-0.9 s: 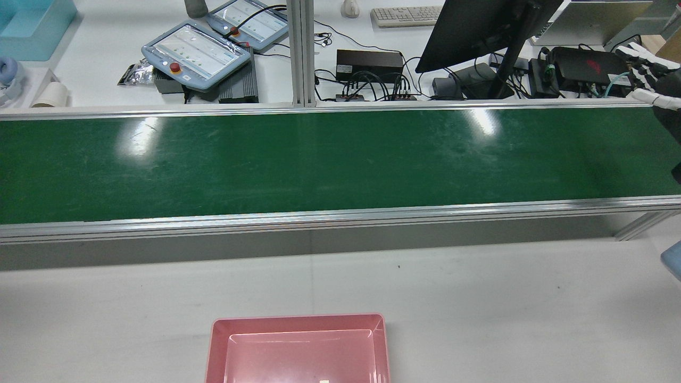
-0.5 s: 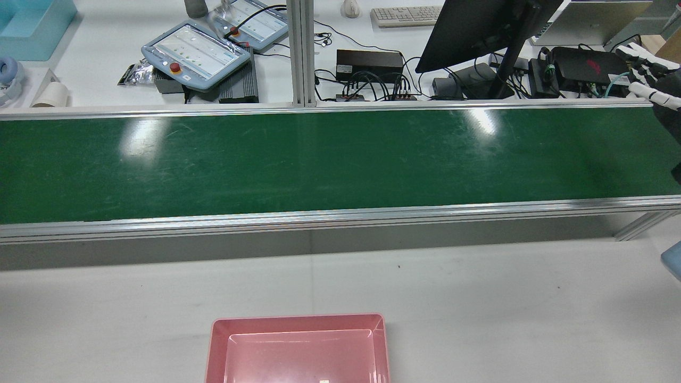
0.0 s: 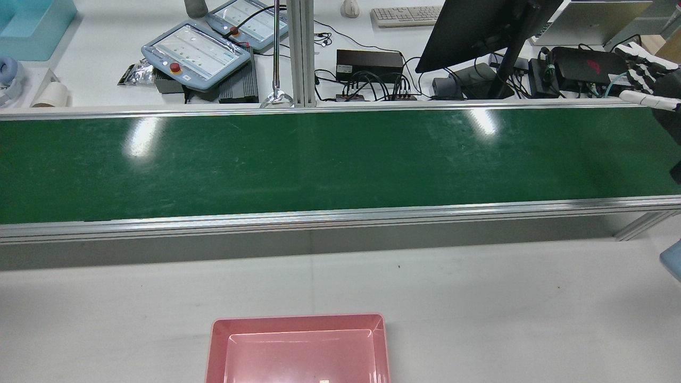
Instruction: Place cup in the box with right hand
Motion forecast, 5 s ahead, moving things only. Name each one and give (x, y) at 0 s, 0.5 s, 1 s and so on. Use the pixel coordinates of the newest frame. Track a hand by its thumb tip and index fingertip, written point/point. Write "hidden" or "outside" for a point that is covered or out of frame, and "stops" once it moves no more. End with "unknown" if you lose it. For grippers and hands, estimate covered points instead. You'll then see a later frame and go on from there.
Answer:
light blue plastic cup: hidden (3, 138) (55, 134) (109, 131) (165, 129) (221, 127) (281, 126) (336, 125) (391, 122) (445, 121) (496, 120)
metal claw grabber pole: (277, 62) (273, 64) (268, 63) (265, 61) stops
white and black robot hand: (620, 95)/(615, 47) (618, 101)/(612, 49) (616, 101)/(611, 49) (616, 100)/(609, 48) (616, 97)/(606, 46) (613, 98)/(602, 48) (610, 100)/(597, 51) (604, 97)/(593, 52) (600, 109)/(583, 55) (577, 113)/(560, 65) (565, 121)/(545, 73)

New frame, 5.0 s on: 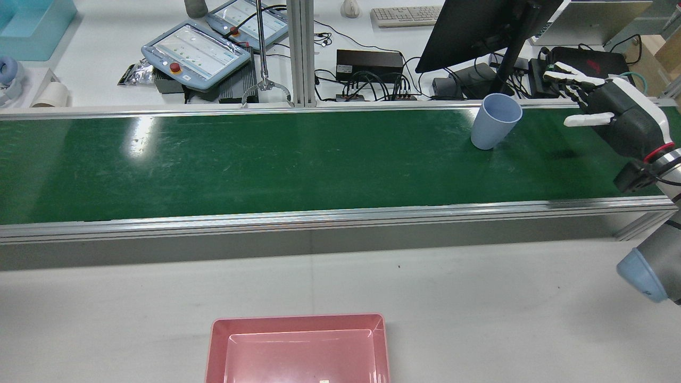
light blue plastic cup: (496, 120) (541, 119) (573, 117) (590, 103) (502, 145) (417, 194) (361, 295) (348, 350) hidden hidden hidden
white and black robot hand: (565, 121)/(545, 73) (549, 119)/(536, 78) (553, 119)/(540, 97) (576, 103)/(559, 84) (487, 154)/(459, 131) (406, 217)/(363, 180) (375, 367)/(292, 256) (367, 337)/(301, 246) (432, 213)/(393, 158) (551, 116)/(523, 83) (603, 91)/(578, 65)

